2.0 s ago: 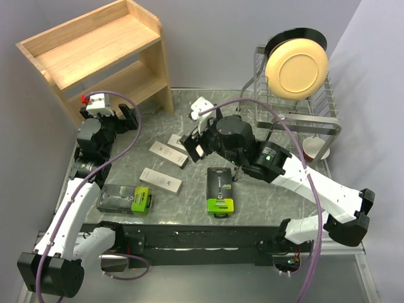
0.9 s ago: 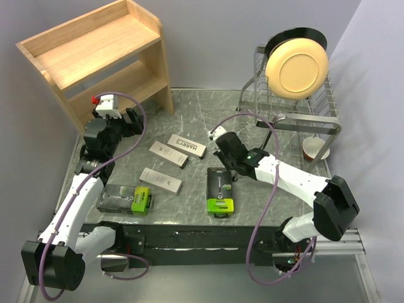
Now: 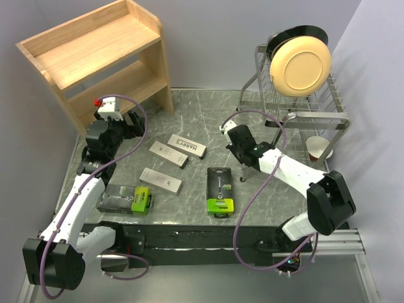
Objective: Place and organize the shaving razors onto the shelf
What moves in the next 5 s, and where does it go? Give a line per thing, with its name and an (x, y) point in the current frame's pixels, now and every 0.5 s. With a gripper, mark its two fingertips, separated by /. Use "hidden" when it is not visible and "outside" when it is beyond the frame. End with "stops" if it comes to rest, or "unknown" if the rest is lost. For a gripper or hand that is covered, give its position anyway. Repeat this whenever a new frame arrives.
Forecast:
wooden shelf: (101, 71) (101, 71) (101, 71) (101, 71) (105, 72) (112, 74) (121, 76) (139, 76) (149, 74) (164, 74) (169, 75)
robot's left gripper: (123, 117)/(144, 117) (109, 127)/(134, 127) (87, 145)/(114, 142) (75, 158)/(103, 151) (54, 152)/(83, 140) (60, 135)/(87, 125) (75, 120)/(84, 118) (91, 101)/(95, 100) (101, 95)/(104, 95) (114, 95)/(118, 95) (119, 94)/(123, 94)
robot's right gripper: (244, 152)/(244, 152) (192, 127)/(207, 114) (160, 95)/(175, 88) (155, 69)/(170, 64) (162, 68)/(166, 67) (167, 72)/(170, 71) (185, 85)/(188, 84) (199, 99)/(203, 97) (206, 97)/(210, 96) (220, 99)/(223, 98) (224, 101)/(228, 100)

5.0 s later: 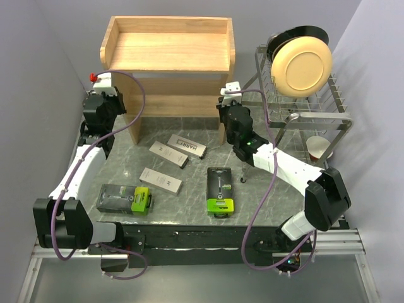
robot's left gripper: (120, 94)/(123, 94) (122, 94)/(127, 94) (121, 118)/(144, 121) (129, 145)/(147, 147) (132, 144)/(133, 144) (132, 141)/(134, 142) (133, 143)/(135, 143) (130, 144)/(147, 147) (169, 167)/(182, 172) (198, 182)/(210, 181) (200, 186)/(207, 184)
robot's right gripper: (225, 101)/(228, 100) (227, 101)/(231, 101) (208, 118)/(225, 110) (203, 142)/(210, 137) (197, 123)/(197, 123) (217, 104)/(217, 104) (220, 97)/(220, 97) (205, 109)/(215, 105) (205, 157)/(217, 145) (219, 187)/(232, 181) (226, 198)/(240, 197)

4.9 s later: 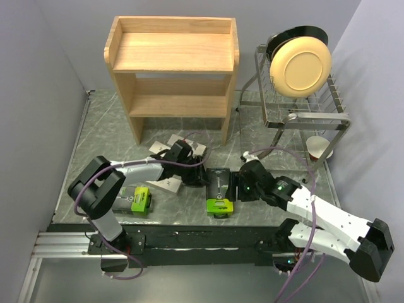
black and green razor box: (219, 192) (205, 188) (201, 189) (201, 188) (200, 185) (199, 180) (185, 133) (180, 115) (177, 102) (181, 101) (184, 96)
robot's left gripper: (202, 185)/(210, 183) (188, 185)/(192, 182) (188, 182)/(188, 182) (188, 182)/(188, 182) (187, 181)/(187, 181) (172, 172)/(182, 171) (144, 150)/(156, 155) (144, 152)/(155, 157) (150, 147)/(161, 151) (158, 123)/(169, 127) (169, 112)/(180, 115)
robot's right gripper: (226, 195)/(241, 195) (215, 196)/(229, 197) (207, 196)/(220, 198) (199, 197)/(214, 200) (201, 196)/(211, 200) (204, 192)/(212, 193) (190, 149)/(197, 150) (175, 117)/(183, 121) (176, 107)/(190, 114) (185, 108)/(203, 114) (200, 116)/(218, 115)

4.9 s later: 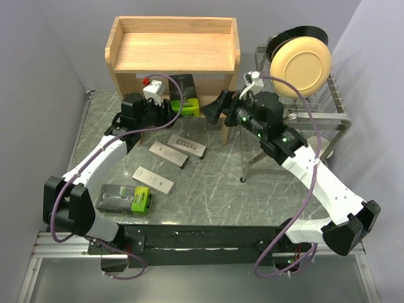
black and green razor box: (184, 96) (184, 95) (184, 95) (190, 95) (205, 94) (213, 93) stops
robot's left gripper: (169, 113)/(179, 116) (164, 110)/(169, 112) (164, 102)/(164, 102) (178, 96)/(178, 96) (195, 92)/(195, 92) (201, 94)/(201, 94) (178, 105)/(188, 107) (124, 142)/(146, 141) (100, 173)/(116, 156) (108, 170)/(119, 157) (104, 167)/(114, 154)
robot's right gripper: (201, 108)/(220, 109) (199, 142)/(215, 134) (199, 145)/(216, 133) (210, 148)/(226, 130) (210, 153)/(226, 134) (210, 155)/(226, 137) (209, 154)/(224, 135) (176, 169)/(187, 152) (152, 202)/(161, 198) (144, 201)/(153, 200) (145, 201)/(153, 201)

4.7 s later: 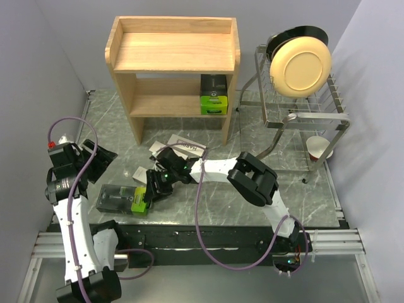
black and green razor box: (124, 199) (124, 199) (123, 199) (120, 193) (123, 188) (126, 183) (128, 179) (129, 170) (126, 156) (137, 152) (133, 131)
robot's left gripper: (105, 168)/(116, 154) (105, 169)/(115, 156) (102, 172)/(113, 158) (116, 182)/(128, 167) (131, 191)/(139, 174) (130, 196)/(130, 174) (131, 193)/(127, 172) (125, 179)/(123, 168) (119, 164)/(119, 155) (130, 156)/(131, 153) (125, 134)/(125, 127)
robot's right gripper: (145, 201)/(153, 201) (148, 199)/(156, 200) (148, 198)/(151, 198) (144, 186)/(144, 186) (144, 158)/(144, 158) (148, 162)/(148, 162) (145, 174)/(145, 174) (145, 176)/(145, 176) (158, 143)/(165, 144) (173, 137)/(180, 135) (172, 148)/(179, 143)

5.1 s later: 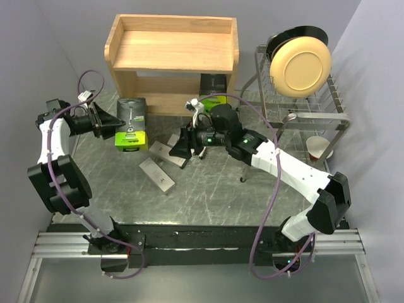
black and green razor box: (132, 124) (138, 127) (139, 122) (138, 115) (139, 110) (141, 100) (141, 95) stops
robot's left gripper: (125, 129)/(125, 122) (134, 134)/(134, 128) (134, 127)/(134, 119) (133, 120)/(133, 112) (134, 119)/(133, 110) (128, 129)/(126, 112) (123, 143)/(122, 126) (123, 147)/(122, 130) stops
robot's right gripper: (169, 153)/(176, 146) (168, 156)/(175, 148) (157, 157)/(159, 154) (144, 145)/(145, 144) (140, 138)/(140, 137) (143, 121)/(143, 121) (140, 116)/(141, 115) (139, 114)/(140, 113) (139, 117)/(140, 117) (155, 98)/(155, 98) (155, 101)/(155, 101)

